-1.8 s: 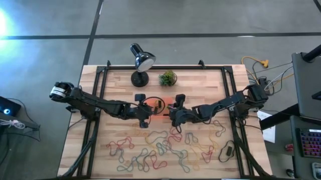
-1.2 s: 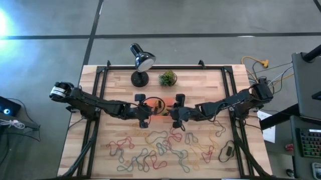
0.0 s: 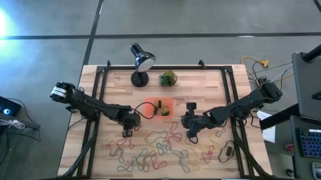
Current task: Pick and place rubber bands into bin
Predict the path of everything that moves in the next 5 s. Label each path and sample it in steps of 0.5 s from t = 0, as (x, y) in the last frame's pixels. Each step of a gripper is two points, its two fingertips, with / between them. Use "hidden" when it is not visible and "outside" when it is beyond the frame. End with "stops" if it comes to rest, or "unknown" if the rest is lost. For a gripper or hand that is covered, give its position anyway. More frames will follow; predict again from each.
yellow rubber band: (138, 130) (138, 130) (138, 130) (138, 130) (138, 129) hidden (150, 107) (154, 107) (157, 107) stops
robot's left gripper: (132, 123)/(132, 126) (134, 121)/(134, 124) (134, 123)/(134, 126) (133, 125)/(133, 125) (133, 120)/(133, 120) (136, 109)/(136, 109) (142, 100)/(142, 100) (151, 98)/(151, 98) (151, 98)/(151, 98) (153, 98)/(153, 100) (153, 98)/(154, 100)

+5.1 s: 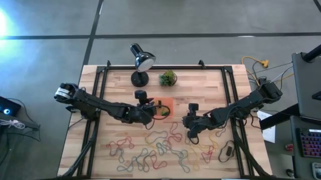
gray rubber band: (191, 138) (191, 138) (191, 138) (191, 138) (191, 138) hidden (173, 110) (164, 107) (160, 106) stops
robot's left gripper: (153, 98)/(154, 101) (154, 105)/(154, 108) (151, 108)/(151, 111) (149, 109)/(150, 112) (149, 109)/(150, 112) (148, 110)/(148, 113) (143, 111)/(143, 114) (136, 113)/(137, 116) (136, 115)/(137, 118) (136, 116)/(137, 119) (132, 135)/(132, 138)
robot's right gripper: (183, 120)/(183, 118) (194, 133)/(194, 131) (190, 135)/(189, 133) (190, 134)/(190, 132) (191, 133)/(191, 133) (182, 119)/(182, 119) (176, 105)/(176, 105) (167, 103)/(167, 103) (164, 103)/(164, 103) (164, 105)/(164, 102) (165, 113)/(164, 108)

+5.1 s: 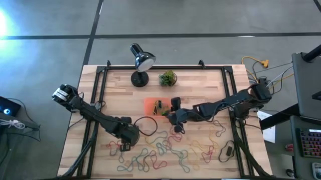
red rubber band: (126, 143) (126, 143) (126, 143) (126, 143) (126, 143) hidden (141, 116) (146, 111) (150, 108) (152, 106) (154, 105)
robot's left gripper: (131, 136)/(131, 139) (124, 136)/(125, 139) (127, 138)/(128, 141) (127, 139)/(128, 141) (127, 139)/(127, 140) (130, 130)/(130, 130) (136, 118)/(136, 118) (143, 107)/(143, 107) (152, 103)/(152, 103) (152, 100)/(152, 100) (154, 99)/(154, 100)
robot's right gripper: (166, 116)/(166, 112) (173, 123)/(172, 119) stops

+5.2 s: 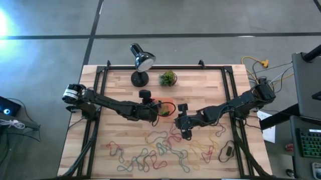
red rubber band: (170, 142) (170, 142) (170, 142) (170, 142) (170, 142) (170, 142) (168, 141) (165, 126) (162, 111) (161, 107) (161, 107)
robot's left gripper: (154, 99)/(154, 101) (155, 111)/(154, 113) (149, 129)/(148, 132) (146, 130)/(145, 133) stops
robot's right gripper: (175, 122)/(174, 120) (178, 129)/(177, 127) (170, 140)/(169, 138) (170, 139)/(170, 138) (170, 137)/(169, 135) (169, 138)/(169, 136) (168, 136)/(168, 136) (166, 123)/(166, 123) (163, 107)/(163, 107) (164, 103)/(164, 102) (163, 106)/(164, 104)

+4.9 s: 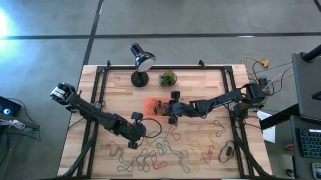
yellow rubber band: (150, 142) (150, 142) (150, 142) (150, 142) (150, 142) (150, 139) (150, 123) (153, 109) (156, 107) stops
robot's left gripper: (146, 130)/(146, 133) (145, 130)/(145, 132) (146, 133)/(145, 136) (146, 135)/(145, 137) (145, 136)/(145, 136) (148, 128)/(148, 128) (152, 116)/(152, 116) (151, 100)/(151, 100) (154, 100)/(154, 100) (155, 104)/(155, 104) (155, 104)/(155, 104)
robot's right gripper: (164, 105)/(164, 104) (165, 108)/(165, 105) (170, 125)/(170, 123) (172, 129)/(172, 127) (174, 129)/(174, 127) stops

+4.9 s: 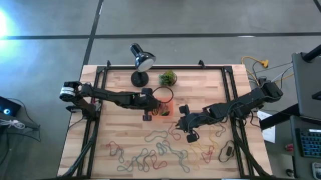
robot's left gripper: (155, 104)/(155, 104) (155, 105)/(155, 105) (156, 105)/(156, 105) (151, 105)/(151, 107) (145, 124)/(145, 126) (145, 126)/(145, 129) stops
robot's right gripper: (176, 128)/(176, 127) (177, 128)/(176, 127) (177, 128)/(177, 127) (178, 129)/(178, 127) (185, 128)/(185, 126) (201, 133)/(201, 132) (209, 140)/(209, 139) (211, 138)/(211, 137) (210, 139)/(212, 135) (211, 140)/(212, 137) (208, 139)/(208, 139)

